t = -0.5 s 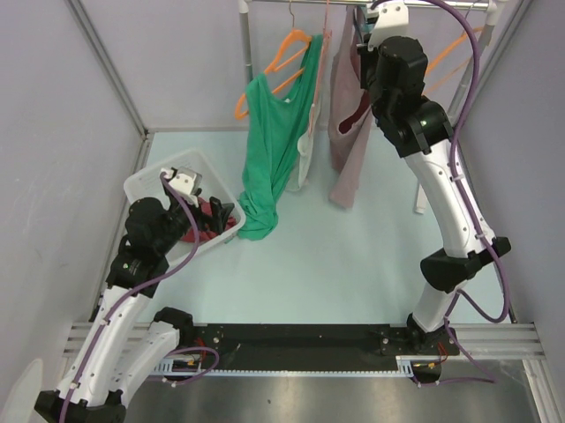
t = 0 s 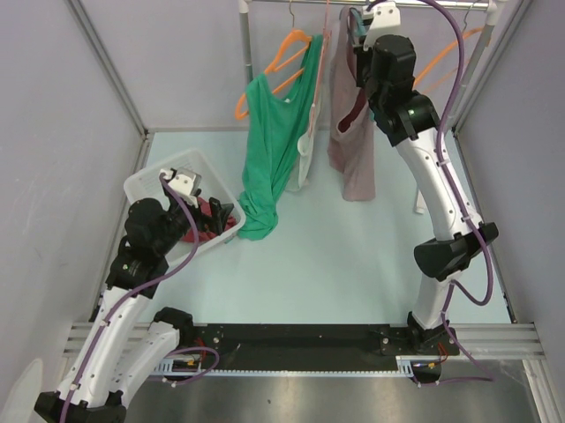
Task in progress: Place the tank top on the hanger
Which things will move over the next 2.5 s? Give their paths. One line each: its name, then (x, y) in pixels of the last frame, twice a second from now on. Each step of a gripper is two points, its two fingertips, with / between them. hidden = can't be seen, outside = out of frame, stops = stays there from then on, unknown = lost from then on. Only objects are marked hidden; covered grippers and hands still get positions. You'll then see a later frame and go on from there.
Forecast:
teal hanger: (365, 60) (355, 62) (350, 62) stops
robot's left gripper: (201, 190)/(232, 204) (201, 190)/(231, 203) (201, 190)/(231, 203) (190, 192)/(222, 201) (184, 190)/(217, 197) (180, 189)/(214, 194)
robot's right gripper: (366, 59)/(370, 58) (352, 69)/(356, 68) (332, 81)/(367, 74) (350, 132)/(389, 119) (383, 190)/(415, 189) (384, 195)/(414, 193)

